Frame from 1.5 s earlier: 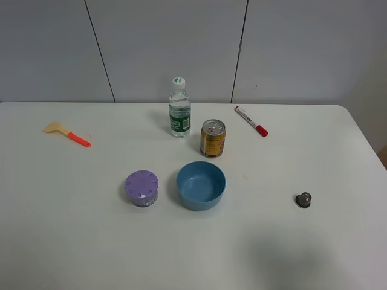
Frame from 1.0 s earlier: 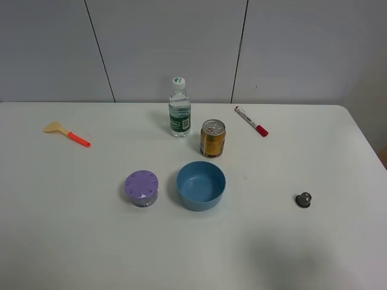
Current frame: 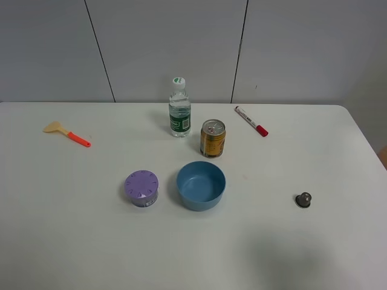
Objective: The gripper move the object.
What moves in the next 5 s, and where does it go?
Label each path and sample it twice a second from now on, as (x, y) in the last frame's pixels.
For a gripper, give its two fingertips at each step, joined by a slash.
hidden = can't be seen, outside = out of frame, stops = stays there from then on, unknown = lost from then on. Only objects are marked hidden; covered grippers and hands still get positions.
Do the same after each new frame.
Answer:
black robot gripper: outside outside (51, 63)/(49, 57) (74, 72)/(72, 67) (113, 87)/(110, 84) (135, 103)/(132, 101) (149, 113)/(128, 100) (163, 116)/(132, 95) (179, 117)/(148, 96) (188, 112)/(159, 93) (196, 108)/(168, 90)

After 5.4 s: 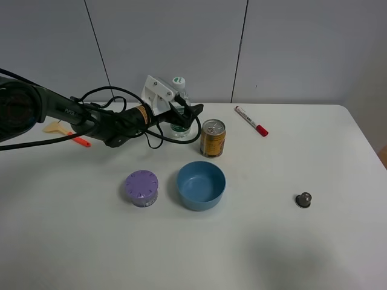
clear water bottle with green label: (180, 109) (180, 109) (181, 109) (194, 76) (223, 59) (262, 98) (263, 135) (267, 142) (266, 147) (261, 146) (261, 147)
black robot gripper: (203, 106)/(177, 89) (201, 104)/(180, 91) (199, 103)/(183, 92) (215, 69)/(200, 59) (248, 56)/(232, 44) (289, 101)/(275, 87) (286, 137)/(273, 125) (288, 144)/(276, 132) (287, 149)/(275, 137) (282, 147)/(270, 134) (288, 143)/(267, 126)

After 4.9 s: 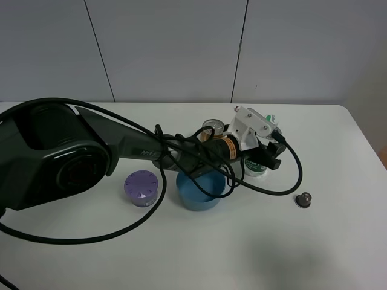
black robot gripper: (286, 146)/(267, 129) (292, 134)/(270, 117) (295, 106)/(270, 87) (245, 49)/(225, 32) outside outside outside outside outside outside outside

